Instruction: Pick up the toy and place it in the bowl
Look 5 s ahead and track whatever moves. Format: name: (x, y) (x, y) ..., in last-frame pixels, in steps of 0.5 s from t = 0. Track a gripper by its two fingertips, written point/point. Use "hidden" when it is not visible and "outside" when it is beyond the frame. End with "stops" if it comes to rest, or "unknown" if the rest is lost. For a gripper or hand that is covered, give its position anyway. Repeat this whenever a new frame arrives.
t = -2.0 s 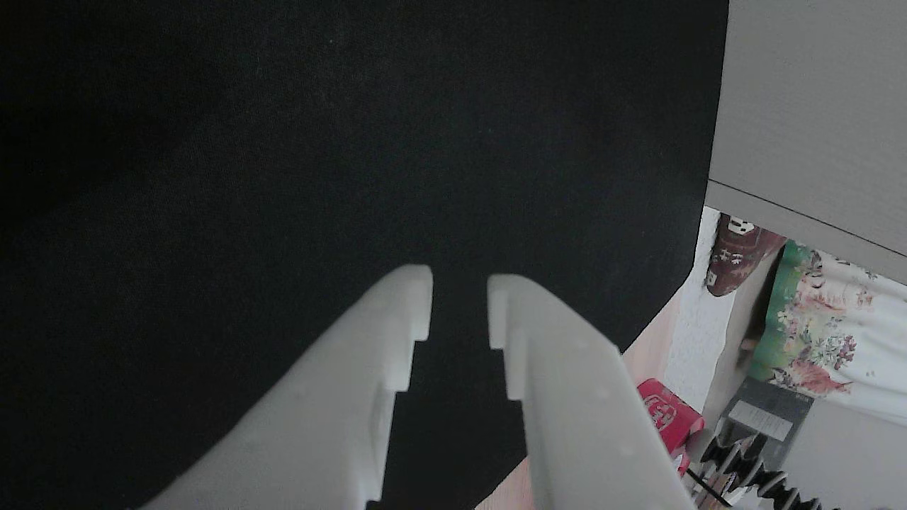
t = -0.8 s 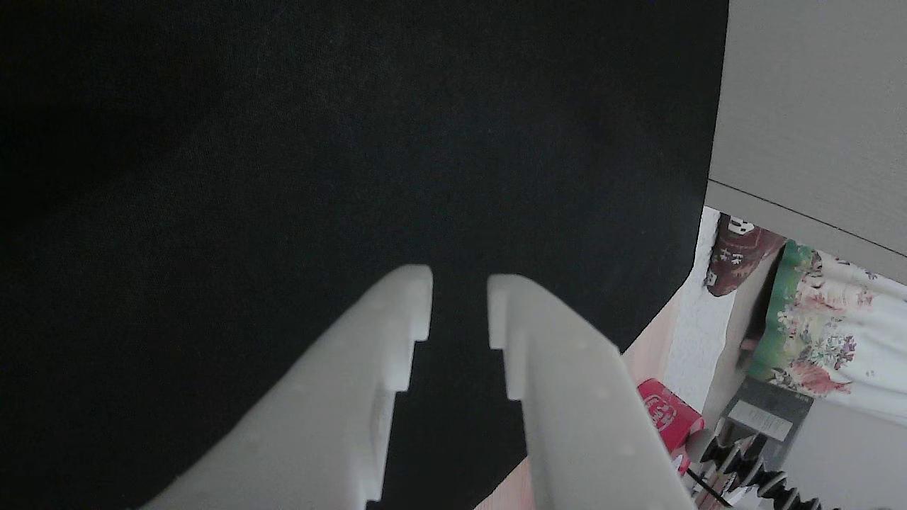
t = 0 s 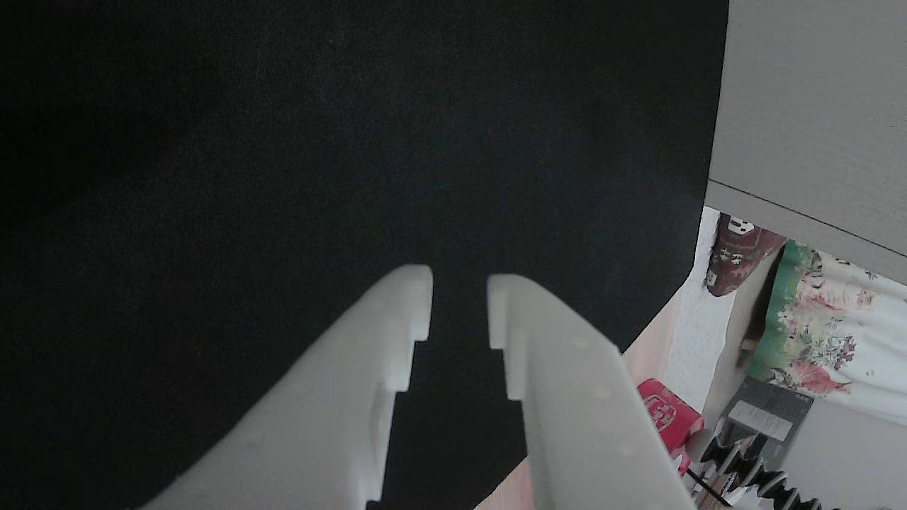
pink marbled toy meat block: hidden hidden hidden hidden hidden hidden hidden hidden (325, 166) (338, 206) (352, 218)

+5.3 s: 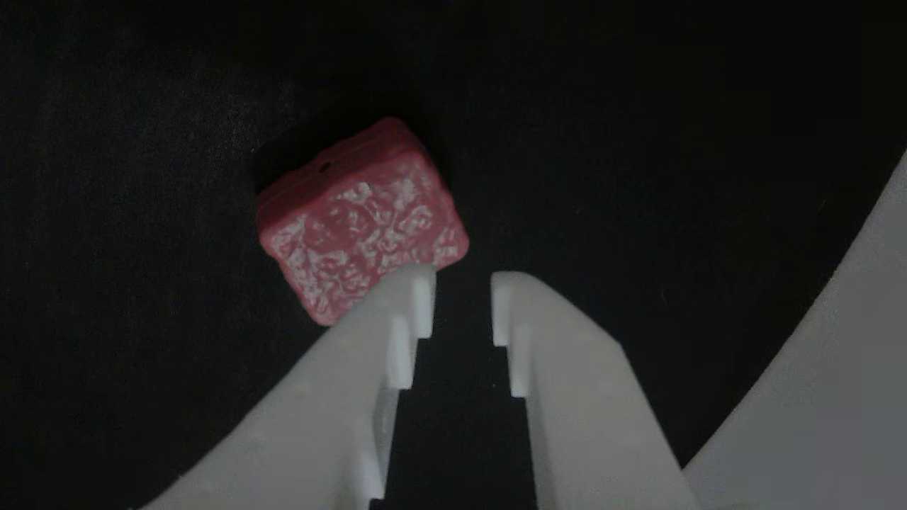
pink marbled toy meat block: (361, 221) (451, 217) (541, 214) (614, 219) (623, 259) (631, 300) (580, 319) (543, 320) stops
white robot gripper: (427, 268)/(502, 276) (427, 267)/(629, 288) (427, 267)/(757, 301) (427, 266)/(858, 310) (427, 266)/(851, 309) (427, 266)/(844, 308) (423, 265)/(738, 293) (421, 265)/(669, 283) stops

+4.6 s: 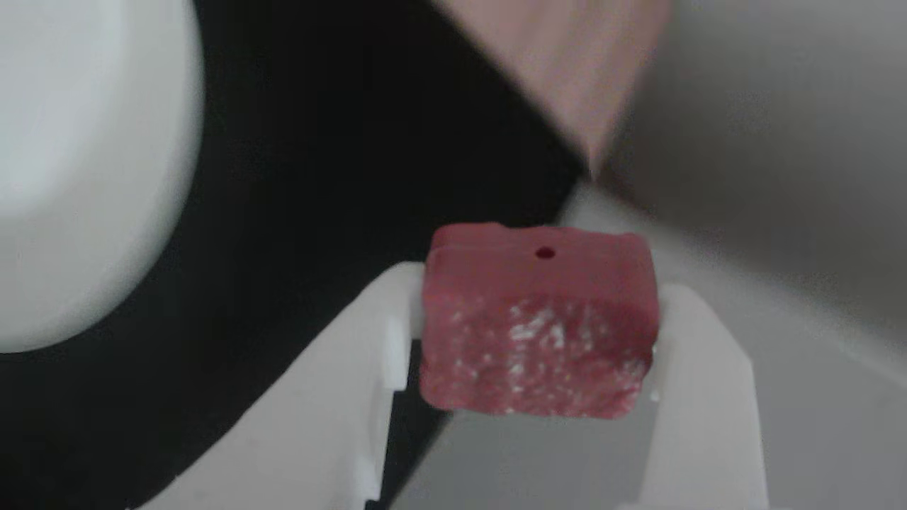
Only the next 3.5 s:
pink marbled toy meat block: (539, 320) (539, 322) (541, 320) (332, 120) (207, 0) hidden hidden hidden
white robot gripper: (418, 265)/(667, 288) (418, 266)/(665, 286) (421, 266)/(669, 283) (422, 267)/(604, 279) (422, 268)/(544, 277) (422, 269)/(500, 279) stops

